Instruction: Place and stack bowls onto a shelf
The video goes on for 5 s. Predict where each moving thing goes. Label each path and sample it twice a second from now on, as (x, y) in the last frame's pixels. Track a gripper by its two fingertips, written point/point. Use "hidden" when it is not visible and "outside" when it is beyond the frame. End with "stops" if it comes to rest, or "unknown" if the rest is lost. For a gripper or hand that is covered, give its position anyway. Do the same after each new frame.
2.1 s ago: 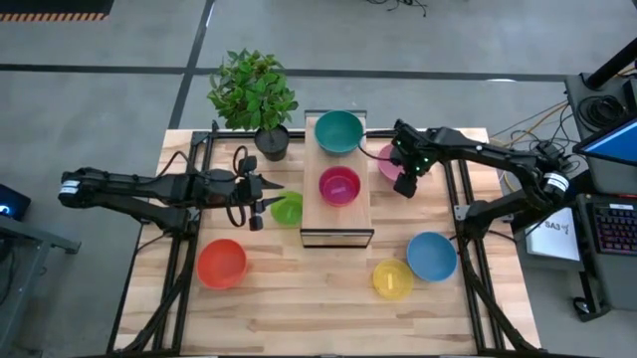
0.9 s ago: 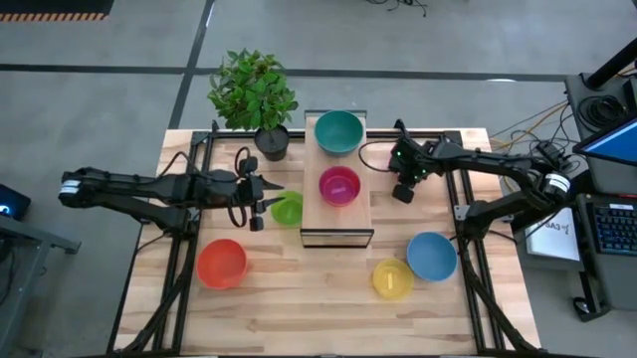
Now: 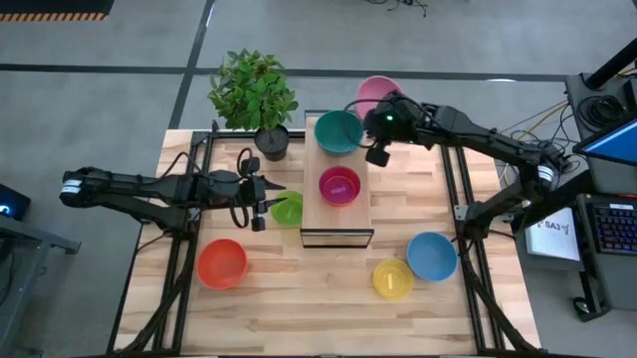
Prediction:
pink bowl: (379, 100) (340, 114) (337, 121) (336, 133) stops
robot's left gripper: (286, 189)/(287, 197) (286, 189)/(287, 197) (286, 189)/(287, 197) (286, 189)/(287, 197) (286, 189)/(287, 197) (286, 189)/(287, 197) (286, 189)/(287, 197) (286, 189)/(287, 197) (286, 189)/(287, 197) (280, 206)/(281, 213) (260, 260)/(262, 264)
robot's right gripper: (367, 128)/(367, 128) (339, 143)/(339, 143) (337, 147)/(337, 146) (336, 148)/(337, 142) (324, 148)/(324, 144) (321, 140)/(321, 140) (326, 145)/(326, 145) (348, 135)/(348, 135) (358, 129)/(358, 129) (362, 182)/(362, 182) (364, 225)/(364, 225)

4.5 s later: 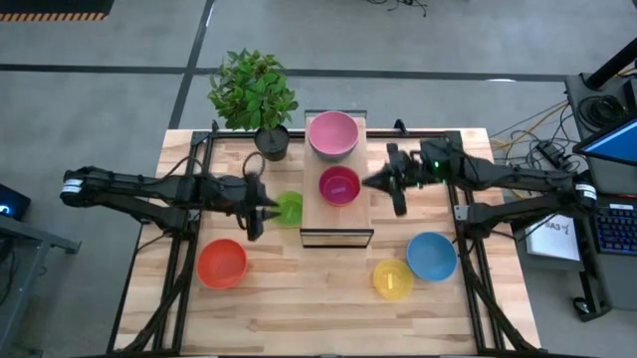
translucent green bowl: (288, 209) (288, 209) (288, 209) (288, 209) (288, 209) (286, 208) (278, 205) (282, 202) (302, 194) (323, 186) (338, 178)
robot's left gripper: (280, 206)/(281, 213) (260, 260)/(262, 264) (265, 264)/(266, 269) (277, 223)/(277, 234) (284, 217)/(285, 227) (282, 218)/(282, 225) (281, 224)/(281, 224) (279, 222)/(279, 222) (290, 209)/(290, 209) (324, 208)/(324, 208) (337, 197)/(337, 197)
robot's right gripper: (362, 182)/(362, 182) (364, 225)/(364, 225) (369, 251)/(369, 251) (374, 262)/(374, 262) (373, 259)/(373, 259) (372, 256)/(372, 256) (372, 256)/(372, 256) (366, 263)/(366, 263) stops

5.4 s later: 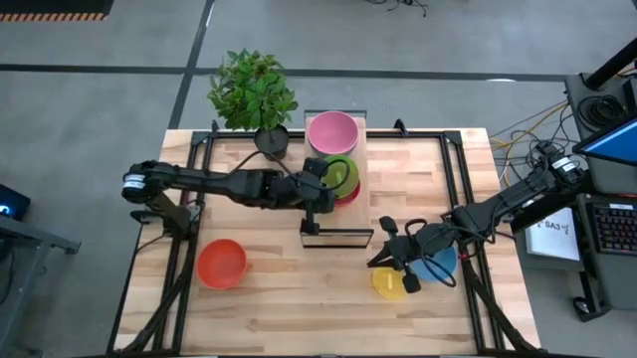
blue bowl: (431, 257) (431, 257) (431, 257) (431, 257) (431, 257) (431, 257) (431, 257) (431, 257) (431, 257) (433, 251) (436, 242)
robot's left gripper: (338, 197)/(338, 197) (337, 194)/(337, 199) (339, 184)/(339, 194) (346, 186)/(346, 192) (341, 192)/(342, 196) (318, 205)/(318, 209) (288, 218)/(288, 222) stops
robot's right gripper: (368, 267)/(368, 267) (368, 267)/(368, 266) (368, 267)/(368, 266) (368, 266)/(368, 266) (368, 266)/(368, 266) (365, 259)/(365, 259) (365, 244)/(365, 244) (398, 265)/(398, 265) (401, 269)/(409, 265) (408, 258)/(416, 254) (413, 253)/(413, 253)

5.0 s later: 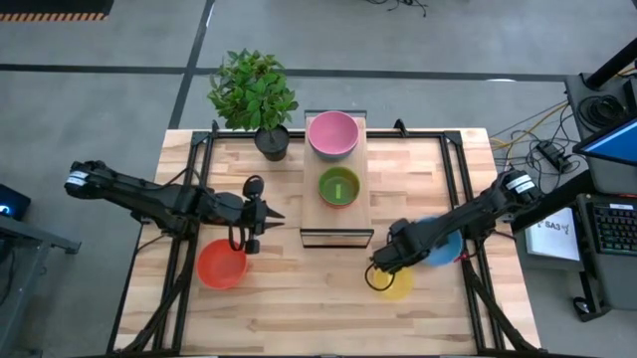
blue bowl: (436, 242) (417, 182) (376, 132) (332, 122) (332, 127) stops
robot's left gripper: (284, 219)/(284, 223) (285, 218)/(285, 222) (285, 218)/(285, 222) (285, 218)/(285, 222) (285, 218)/(285, 222) (285, 218)/(285, 222) (285, 218)/(285, 222) (285, 218)/(285, 222) (285, 218)/(285, 222) (283, 220)/(283, 223) (272, 242)/(273, 245)
robot's right gripper: (413, 253)/(413, 253) (397, 207)/(397, 207) (370, 156)/(370, 156) (338, 150)/(338, 150) (337, 145)/(337, 143) (336, 143)/(337, 137) (310, 127)/(310, 126) (310, 134)/(310, 134) (317, 146)/(317, 146) (352, 219)/(352, 219) (363, 250)/(363, 250)

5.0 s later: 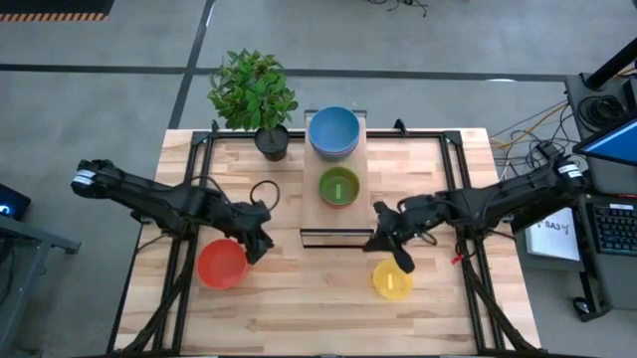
translucent yellow bowl: (392, 279) (392, 279) (392, 279) (393, 281) (388, 281) (345, 283) (322, 225) (338, 177) (339, 183) stops
robot's left gripper: (272, 242)/(273, 245) (281, 245)/(282, 248) (284, 224)/(285, 228) (283, 227)/(284, 231) (283, 222)/(284, 226) (285, 216)/(286, 220) (272, 207)/(273, 211) (269, 204)/(270, 208) (269, 204)/(270, 208) (269, 204)/(270, 208) (272, 215)/(273, 219)
robot's right gripper: (363, 250)/(363, 250) (388, 286)/(388, 286) (378, 299)/(381, 294) (375, 293)/(381, 285) (378, 298)/(378, 298) (346, 312)/(346, 312) (326, 241)/(326, 241) (340, 193)/(340, 193) (341, 195)/(342, 190) (332, 198)/(333, 193) (325, 225)/(324, 220)

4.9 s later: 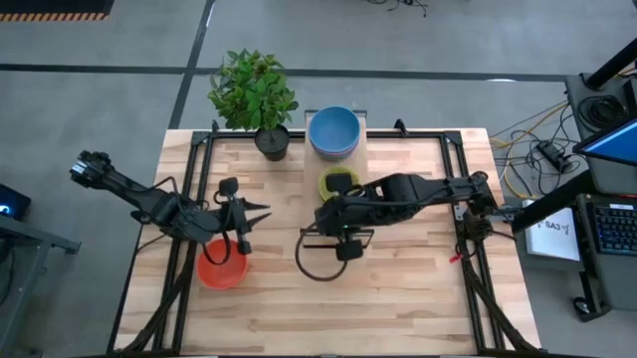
red-orange bowl: (222, 264) (222, 264) (222, 264) (222, 264) (222, 264) (222, 264) (230, 261) (239, 258) (262, 229) (305, 161) (329, 117)
robot's left gripper: (270, 207)/(271, 211) (279, 247)/(280, 251) (286, 271)/(286, 275) (264, 279)/(265, 282) (242, 290)/(245, 294) (232, 277)/(236, 289) (231, 275)/(234, 285) (234, 287)/(234, 287) (272, 275)/(272, 275) (310, 195)/(310, 195) (326, 144)/(326, 144)
robot's right gripper: (324, 220)/(324, 215) (331, 238)/(330, 234) (354, 232)/(353, 228) (364, 236)/(363, 232) (362, 237)/(361, 232) (362, 237)/(361, 233) (362, 237)/(361, 233) (362, 237)/(361, 233) (370, 260)/(368, 255) (379, 277)/(376, 272) (378, 278)/(376, 274)

